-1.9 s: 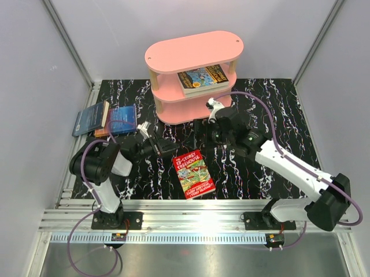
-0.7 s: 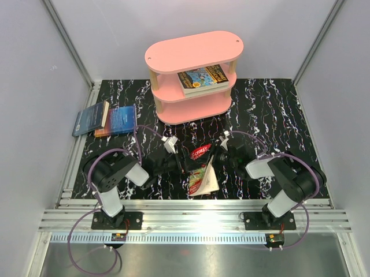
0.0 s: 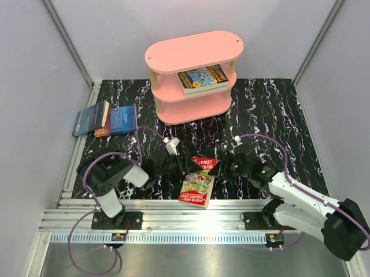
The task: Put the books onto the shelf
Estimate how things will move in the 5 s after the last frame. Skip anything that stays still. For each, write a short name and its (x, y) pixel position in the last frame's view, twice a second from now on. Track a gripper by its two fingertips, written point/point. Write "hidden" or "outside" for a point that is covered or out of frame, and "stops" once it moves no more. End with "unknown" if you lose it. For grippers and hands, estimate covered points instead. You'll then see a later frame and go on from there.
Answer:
red Treehouse book: (198, 182) (194, 183) (195, 182) (187, 180) (191, 181) (209, 161) (213, 114) (211, 90) (213, 86) (216, 94) (215, 80)
robot's left gripper: (193, 169)/(202, 168) (191, 168)/(200, 166) (192, 167)/(201, 165) (191, 164)/(199, 162) (194, 165)/(201, 164) (187, 167)/(195, 164) stops
robot's right gripper: (209, 174)/(214, 176) (210, 184)/(211, 184) (203, 178)/(217, 184) (191, 172)/(202, 179) (205, 180)/(205, 180) (218, 161)/(218, 161) (227, 115)/(227, 115) (224, 92)/(224, 92) (227, 89)/(227, 89) (230, 95)/(230, 95) (229, 80)/(229, 80)

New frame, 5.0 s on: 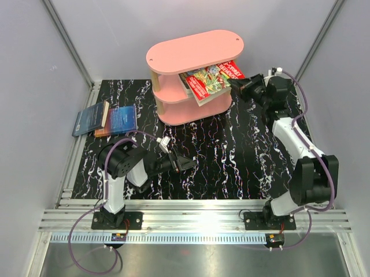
red Treehouse book: (215, 80) (212, 72) (209, 71) (205, 71) (203, 70) (202, 70) stops
robot's left gripper: (191, 166)/(197, 164) (191, 166)/(197, 163) (192, 166)/(197, 163) (192, 166)/(196, 163) (192, 166)/(196, 163) (191, 166)/(196, 162) (180, 167)/(186, 163) (131, 127)/(144, 117) (105, 140)/(109, 124) (100, 137)/(99, 121) (100, 128)/(97, 112)
robot's right gripper: (229, 81)/(229, 81) (224, 70)/(224, 70) (216, 71)/(216, 71) (219, 74)/(219, 74) (214, 72)/(215, 80) (220, 73)/(221, 86) (229, 105)/(233, 116) (222, 121)/(228, 131) (219, 127)/(224, 136) (217, 130)/(223, 139) (216, 134)/(222, 143)

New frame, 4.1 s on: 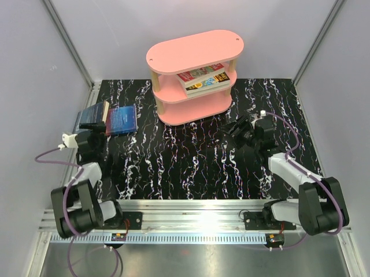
dark blue Nineteen Eighty-Four book: (91, 119) (91, 118) (91, 118) (95, 109) (107, 89) (118, 68) (130, 56) (141, 68) (152, 79) (156, 88) (157, 95)
robot's left gripper: (100, 139)/(101, 122) (100, 133)/(98, 117) (101, 128)/(98, 112) (101, 125)/(99, 110) (104, 118)/(104, 117) (112, 98)/(113, 96) (138, 73)/(140, 72) (135, 87)/(138, 87) (161, 102)/(163, 103) (164, 106)/(166, 107) (166, 114)/(169, 114)
robot's right gripper: (218, 128)/(224, 137) (217, 132)/(223, 141) (216, 134)/(222, 143) (216, 134)/(222, 143) (216, 136)/(222, 145) (218, 134)/(224, 141) (211, 129)/(217, 133) (186, 74)/(197, 73) (164, 84)/(179, 81) (162, 88)/(176, 86) (164, 85)/(166, 85)

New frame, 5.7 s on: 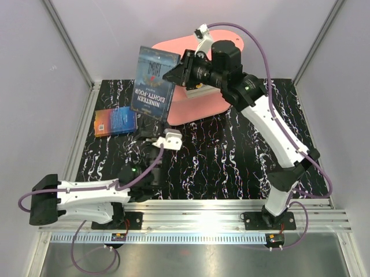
dark blue Nineteen Eighty-Four book: (155, 83) (175, 40) (175, 30) (171, 30) stops
robot's left gripper: (143, 117)/(165, 120) (129, 141)/(148, 138) (137, 152)/(156, 150) (138, 153)/(156, 151) (138, 153)/(156, 151) (138, 153)/(156, 151) (136, 153)/(156, 151) (119, 142)/(140, 135) (98, 137)/(111, 123) (105, 94)/(117, 81) (102, 108)/(112, 95)
robot's right gripper: (166, 76)/(168, 76) (182, 32)/(186, 32) (171, 30)/(174, 29) (166, 29)/(183, 24) (166, 31)/(183, 26) (164, 46)/(187, 40) (175, 54)/(199, 49) (175, 100)/(195, 93) (156, 160)/(172, 152) (165, 165)/(181, 159) (169, 162)/(185, 156)

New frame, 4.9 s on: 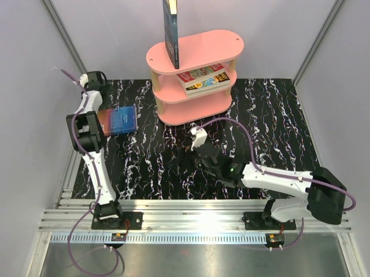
blue and orange book: (116, 121) (116, 121) (129, 138) (145, 160) (150, 169) (163, 171) (187, 168) (194, 171) (198, 175) (187, 171) (176, 166)
robot's left gripper: (101, 107)/(111, 94) (107, 108)/(117, 96) (125, 131)/(135, 118) (139, 144)/(151, 133) (141, 151)/(153, 141) (153, 156)/(166, 150) (169, 170)/(181, 166) (179, 175)/(184, 173) (182, 177)/(187, 176) (174, 174)/(178, 174) (172, 157)/(175, 157)
robot's right gripper: (169, 163)/(185, 157) (176, 163)/(192, 157) (183, 162)/(200, 157) (184, 180)/(198, 182) (158, 175)/(169, 180) (167, 163)/(179, 171) (181, 142)/(192, 149) (184, 142)/(193, 149) (190, 146)/(199, 153) (186, 151)/(196, 157) (182, 157)/(192, 162)

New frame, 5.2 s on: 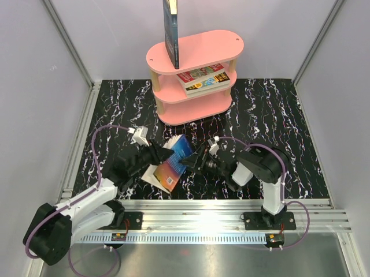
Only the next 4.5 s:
blue and orange book: (170, 163) (176, 162) (180, 167) (184, 164) (208, 102) (209, 55) (205, 35) (192, 32) (191, 32) (188, 31)
robot's left gripper: (171, 150)/(174, 150) (170, 144)/(172, 144) (174, 162)/(175, 159) (175, 159)/(176, 157) (159, 139)/(171, 139) (156, 152)/(169, 151) (157, 155)/(169, 154) (157, 157)/(169, 156) stops
robot's right gripper: (180, 163)/(186, 168) (180, 170)/(184, 177) (180, 170)/(185, 177) (184, 172)/(186, 173) (204, 113)/(209, 112) (203, 64)/(210, 63) (203, 41)/(209, 40) (188, 39)/(194, 39) (187, 39)/(193, 38) (183, 40)/(190, 39)

